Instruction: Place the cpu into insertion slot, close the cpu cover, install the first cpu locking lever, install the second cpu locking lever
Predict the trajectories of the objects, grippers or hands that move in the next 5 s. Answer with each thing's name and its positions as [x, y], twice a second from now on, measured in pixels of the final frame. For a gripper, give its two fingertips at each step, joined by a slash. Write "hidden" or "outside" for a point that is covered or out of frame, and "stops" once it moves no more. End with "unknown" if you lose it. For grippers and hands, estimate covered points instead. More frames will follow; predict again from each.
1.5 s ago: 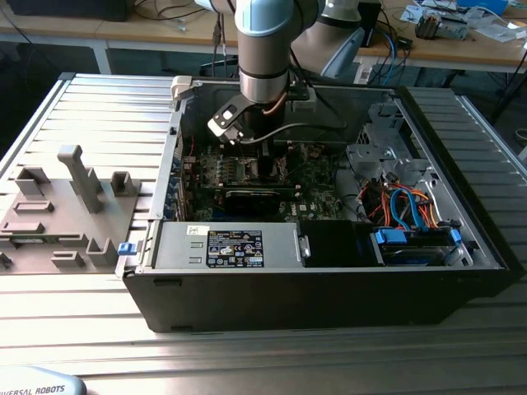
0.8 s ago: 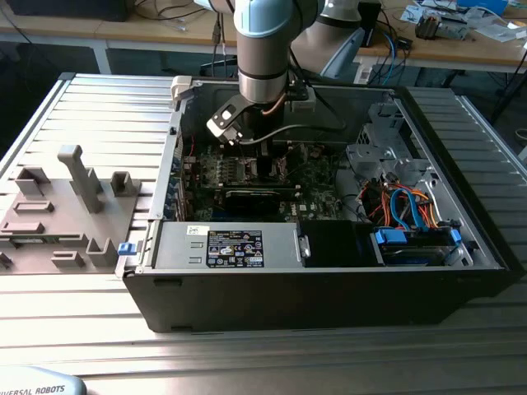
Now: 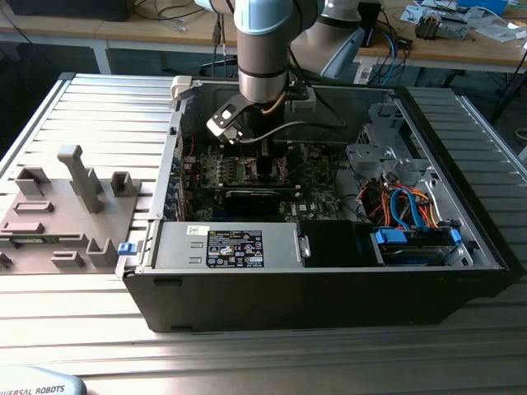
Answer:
gripper: [263, 179]/[262, 162] [263, 175]/[262, 157] [263, 176]/[262, 159] [263, 176]/[262, 159] [263, 177]/[262, 159] [263, 178]/[262, 160] [264, 179]/[262, 161] [264, 176]/[262, 158] [264, 174]/[262, 156] [264, 171]/[262, 154] [264, 166]/[262, 150]

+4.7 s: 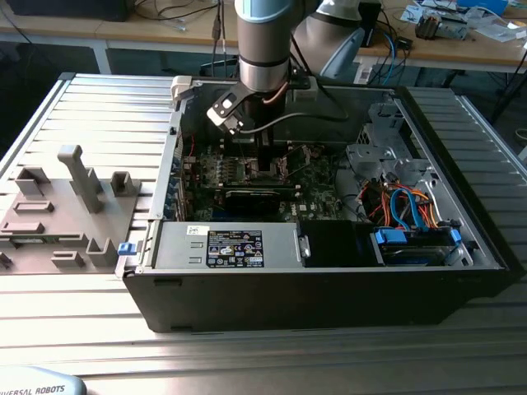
gripper: [264, 168]/[262, 151] [264, 165]/[262, 151] [263, 159]/[263, 157] [264, 157]/[264, 157] [262, 157]/[262, 157] [265, 157]/[265, 157] [267, 153]/[267, 153] [268, 150]/[268, 150] [268, 147]/[268, 147] [269, 144]/[269, 144] [269, 140]/[269, 140]

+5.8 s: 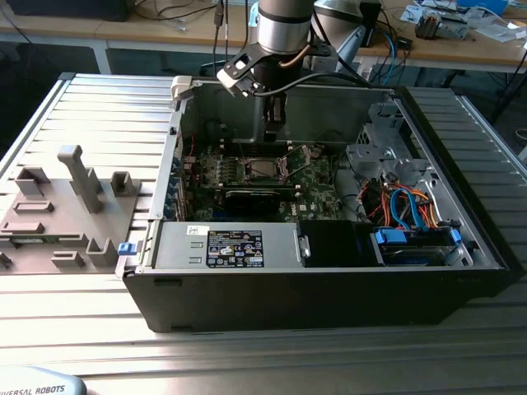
gripper: [269, 140]/[269, 140] [269, 140]/[269, 140] [273, 140]/[272, 140] [276, 140]/[276, 140] [278, 140]/[278, 140] [280, 141]/[280, 140] [281, 141]/[281, 140] [283, 141]/[283, 141] stops

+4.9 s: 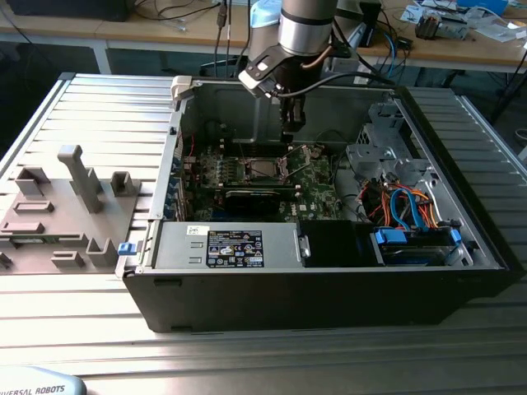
gripper: [286, 141]/[286, 141] [286, 141]/[286, 141] [287, 141]/[287, 141] [288, 141]/[288, 141] [289, 141]/[289, 141] [291, 141]/[291, 141] [293, 141]/[293, 141] [295, 141]/[295, 141] [297, 141]/[297, 141] stops

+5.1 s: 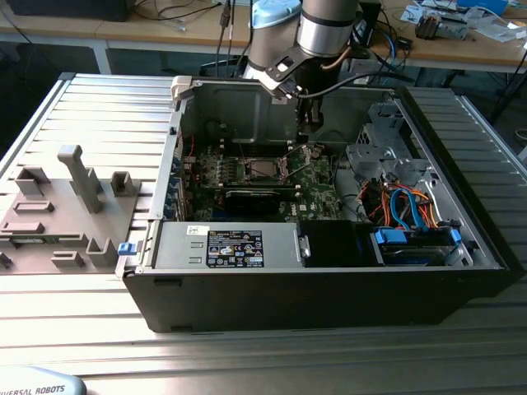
gripper: [301, 141]/[301, 141] [303, 141]/[303, 141] [304, 141]/[304, 141] [306, 141]/[306, 141] [308, 141]/[308, 141] [309, 141]/[309, 141] [310, 141]/[310, 141] [312, 141]/[312, 141] [314, 142]/[314, 141] stops

